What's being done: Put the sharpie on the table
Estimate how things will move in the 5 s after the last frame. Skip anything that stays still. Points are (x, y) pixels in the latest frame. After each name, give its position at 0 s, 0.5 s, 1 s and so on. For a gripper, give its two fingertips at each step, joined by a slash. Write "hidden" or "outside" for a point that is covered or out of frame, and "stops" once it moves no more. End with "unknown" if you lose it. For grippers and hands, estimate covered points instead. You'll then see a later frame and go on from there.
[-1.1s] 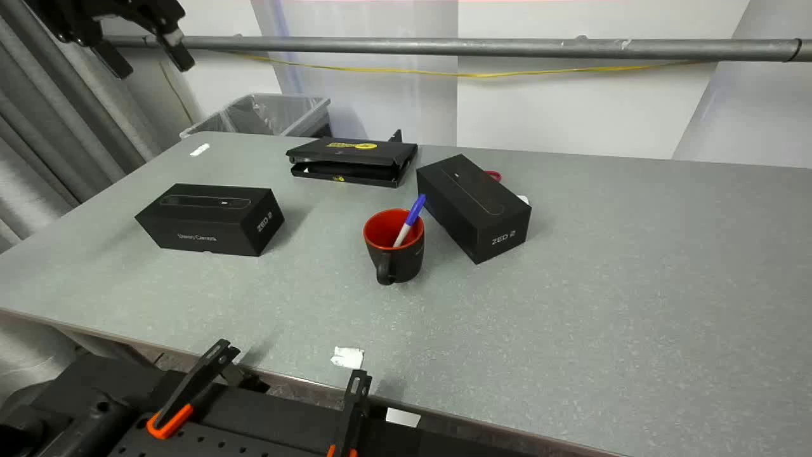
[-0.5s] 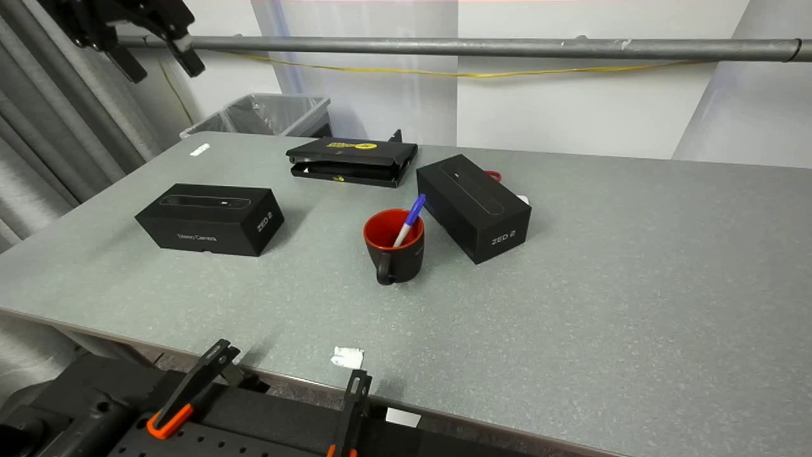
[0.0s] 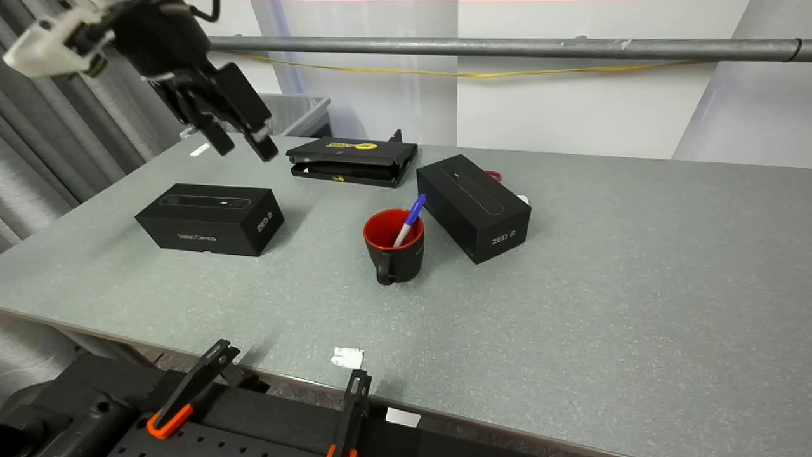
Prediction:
blue-capped sharpie: (405, 230) (405, 230) (405, 230) (405, 230) (405, 230) (405, 230) (405, 230) (402, 230) (383, 211) (329, 161) (291, 190)
gripper: (271, 155)/(231, 150) (350, 194)/(316, 174) (357, 192)/(323, 171) (385, 189)/(353, 171) (408, 193)/(380, 176) (423, 206)/(397, 189) (425, 217)/(407, 204) (424, 211)/(419, 208) (405, 183)/(400, 180) (343, 118)/(337, 116) (309, 159)/(303, 157)

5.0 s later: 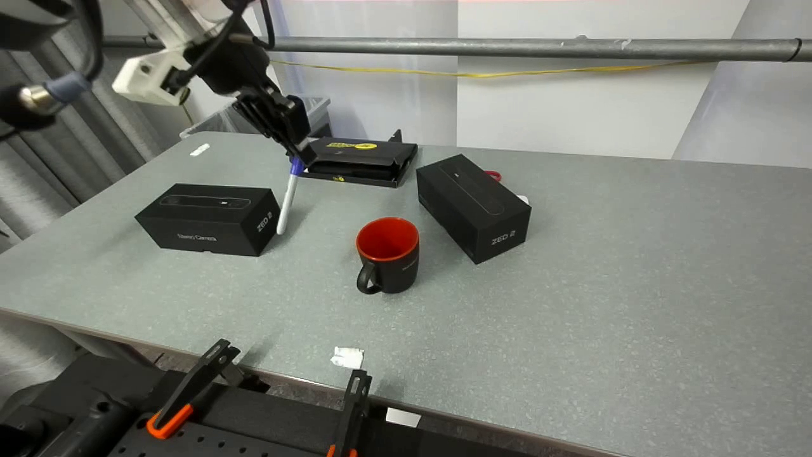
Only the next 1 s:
blue-capped sharpie: (291, 190) (321, 219) (348, 234)
gripper: (309, 159)/(303, 157) (339, 194)/(334, 193) (358, 200)/(347, 200)

